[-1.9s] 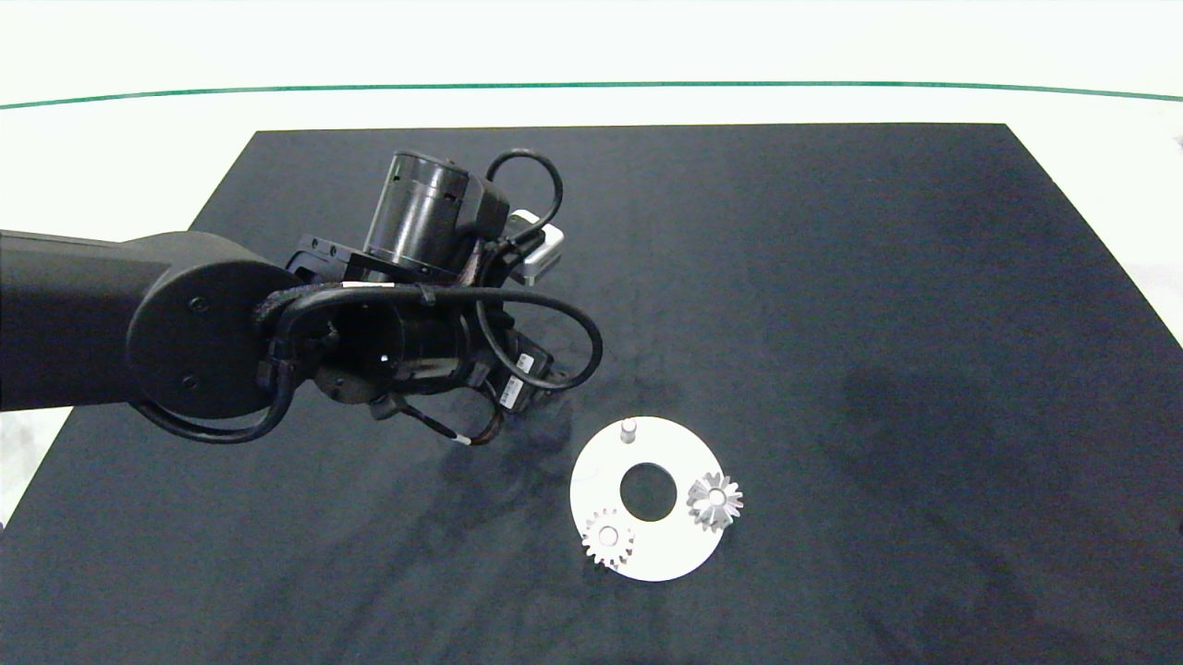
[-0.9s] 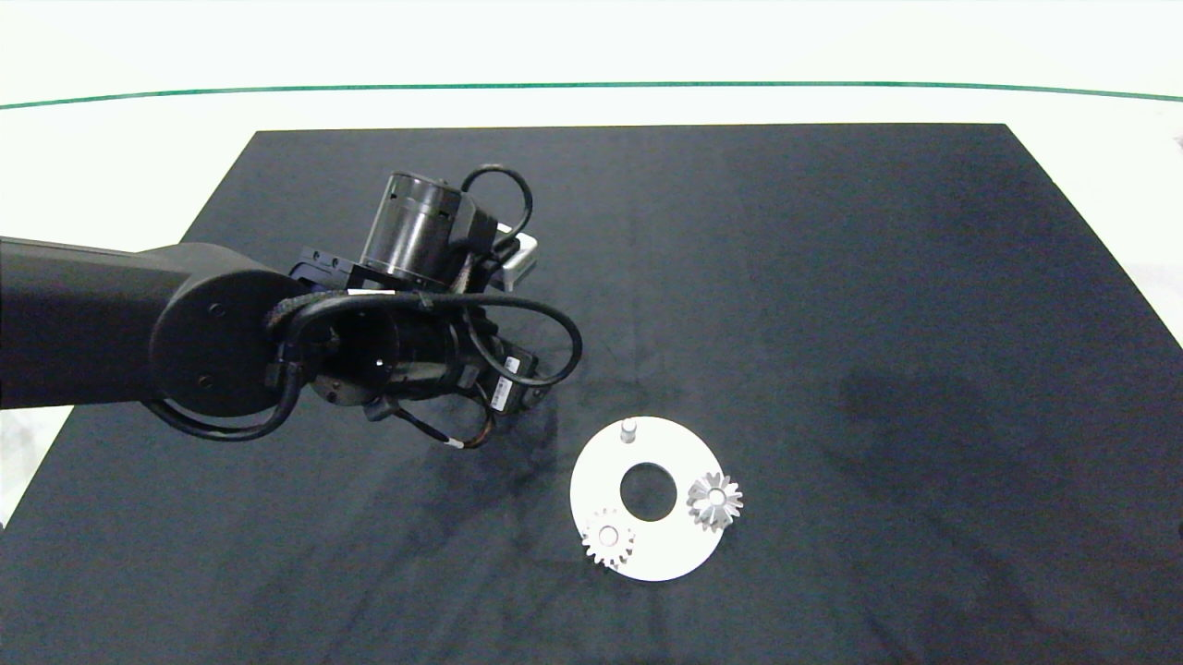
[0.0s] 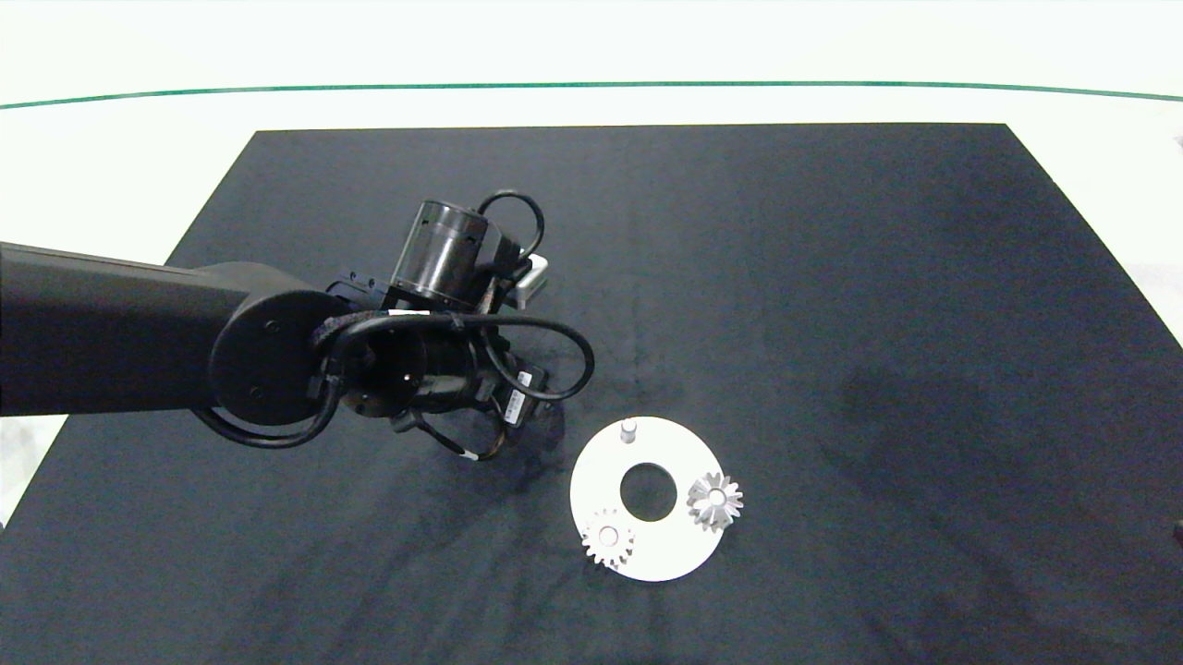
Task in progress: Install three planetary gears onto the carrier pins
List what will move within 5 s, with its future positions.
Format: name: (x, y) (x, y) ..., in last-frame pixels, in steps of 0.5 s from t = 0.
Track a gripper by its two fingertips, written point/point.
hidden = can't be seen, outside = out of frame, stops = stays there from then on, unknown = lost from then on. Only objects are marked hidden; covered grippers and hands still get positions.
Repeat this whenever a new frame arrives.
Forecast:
small silver gear: hidden (505, 377) (505, 377) (505, 377) (505, 377) (505, 377) (505, 377) (506, 377) (509, 378) (536, 384) (570, 391)
robot's left gripper: (477, 352)/(557, 397) (480, 357)/(549, 396) (482, 363)/(538, 395) (488, 366)/(532, 392) (495, 369)/(527, 387) (503, 374)/(523, 386) (508, 379)/(516, 384) (508, 381)/(511, 382) (509, 380)/(512, 381) (562, 383)/(564, 385) (599, 379)/(602, 381)
robot's right gripper: outside outside outside outside outside outside outside outside outside (1169, 525)/outside (1171, 528)/outside

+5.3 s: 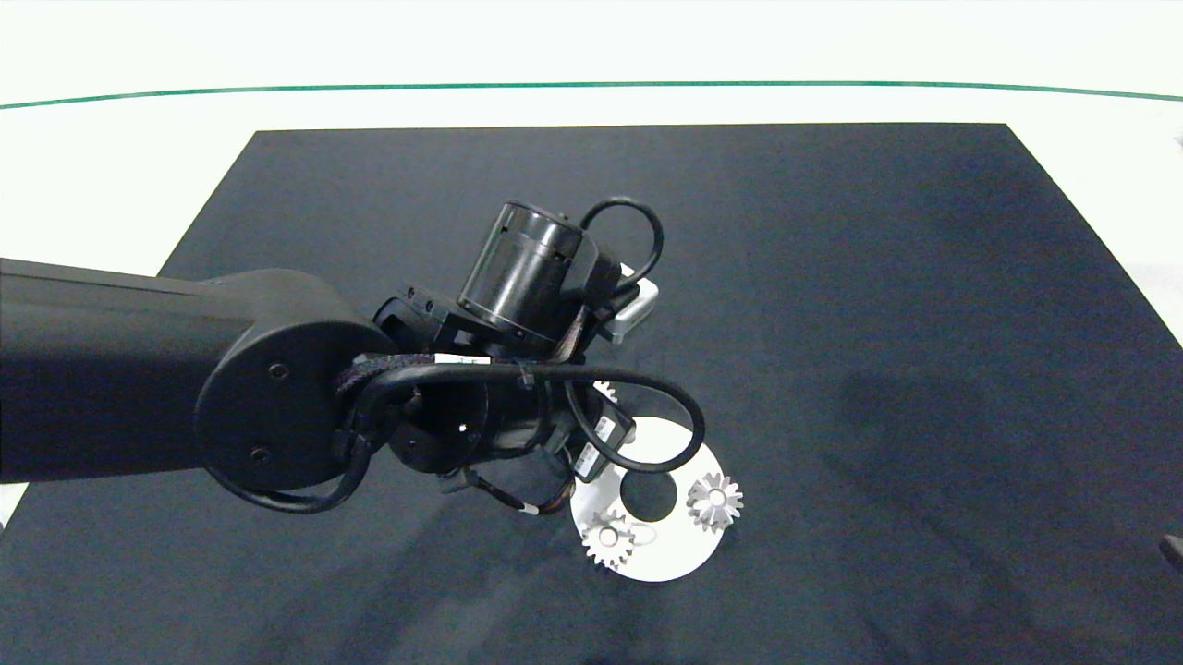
small silver gear: (593, 395) (604, 408) (616, 409) (618, 414) (625, 418) (630, 423) stops
robot's left gripper: (596, 404)/(599, 406) (606, 414)/(609, 417) (616, 407)/(619, 410) (620, 412)/(622, 414) (627, 418)/(630, 421) (636, 418)/(639, 420) (635, 421)/(638, 424) (596, 386)/(675, 463) (586, 380)/(668, 455) (320, 287)/(432, 340) outside/(44, 390)
robot's right gripper: (1181, 526)/outside outside outside outside outside outside outside outside outside outside outside

